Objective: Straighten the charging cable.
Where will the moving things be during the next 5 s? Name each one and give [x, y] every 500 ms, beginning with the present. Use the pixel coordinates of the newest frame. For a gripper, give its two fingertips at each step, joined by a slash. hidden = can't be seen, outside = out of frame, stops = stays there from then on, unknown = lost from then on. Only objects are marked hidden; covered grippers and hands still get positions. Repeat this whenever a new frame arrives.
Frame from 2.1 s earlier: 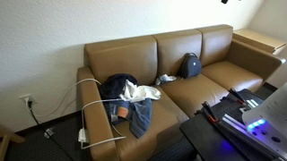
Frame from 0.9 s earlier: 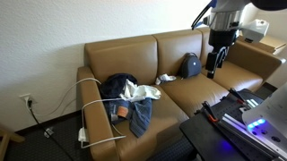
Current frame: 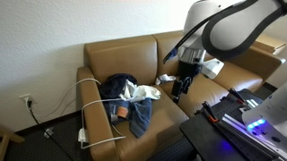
white charging cable with power adapter: [85, 114] [85, 114] [85, 114] [85, 114] [85, 114] [85, 114] [85, 114] [85, 114] [85, 114] [84, 109] [84, 104]
gripper: [183, 93]/[175, 101] [173, 101]/[165, 111] [165, 108]/[157, 118] [147, 115]/[139, 128] [143, 115]/[135, 128] [131, 123]/[124, 138] [127, 128]/[120, 144] [127, 126]/[122, 142] [123, 130]/[121, 138] [119, 134]/[118, 136] [110, 122]/[109, 122]

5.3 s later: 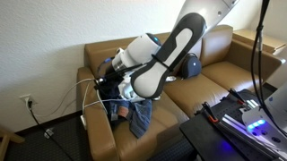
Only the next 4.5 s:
white charging cable with power adapter: [83, 101] [86, 82] [102, 59] [114, 59] [124, 65] [133, 72] [138, 75] [137, 79] [127, 86] [121, 92]
gripper: [97, 86]/[95, 87] [91, 28]/[90, 27] outside outside [185, 3]/[185, 1] [187, 23]/[187, 22] [188, 35]/[187, 34] [185, 45]/[184, 45] [179, 38]/[177, 36] [178, 54]/[171, 49]

